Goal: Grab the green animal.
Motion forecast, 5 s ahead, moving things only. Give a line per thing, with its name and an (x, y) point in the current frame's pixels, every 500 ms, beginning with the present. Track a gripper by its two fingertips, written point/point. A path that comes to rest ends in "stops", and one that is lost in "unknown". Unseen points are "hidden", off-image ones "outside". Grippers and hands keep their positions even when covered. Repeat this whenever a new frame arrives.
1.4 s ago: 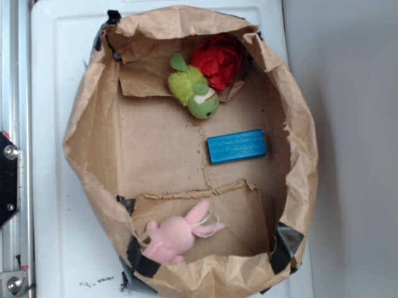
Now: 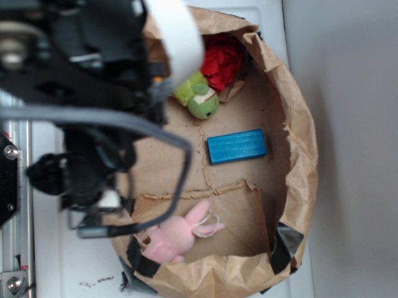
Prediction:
green plush animal: (193, 89) hidden hidden hidden hidden hidden hidden (193, 89) (185, 95) (185, 95) (183, 91)
red crumpled paper: (218, 61) hidden hidden hidden hidden hidden (218, 61) hidden (218, 58) (215, 57) (195, 60)
robot gripper: (106, 140)/(112, 71) (153, 140)/(157, 79) (181, 140)/(183, 84) (177, 141)/(184, 86) (169, 142)/(185, 91) (162, 143)/(186, 95) (173, 132)/(200, 85) (203, 121)/(229, 77) (181, 116)/(205, 74) (186, 106)/(199, 80) (191, 100)/(199, 78)

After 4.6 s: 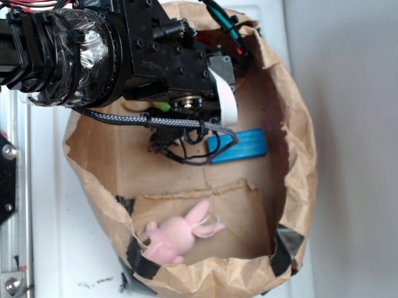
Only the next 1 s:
green plush animal: (185, 95) (182, 90) (172, 88)
red crumpled paper: (215, 57) (190, 60) (211, 84)

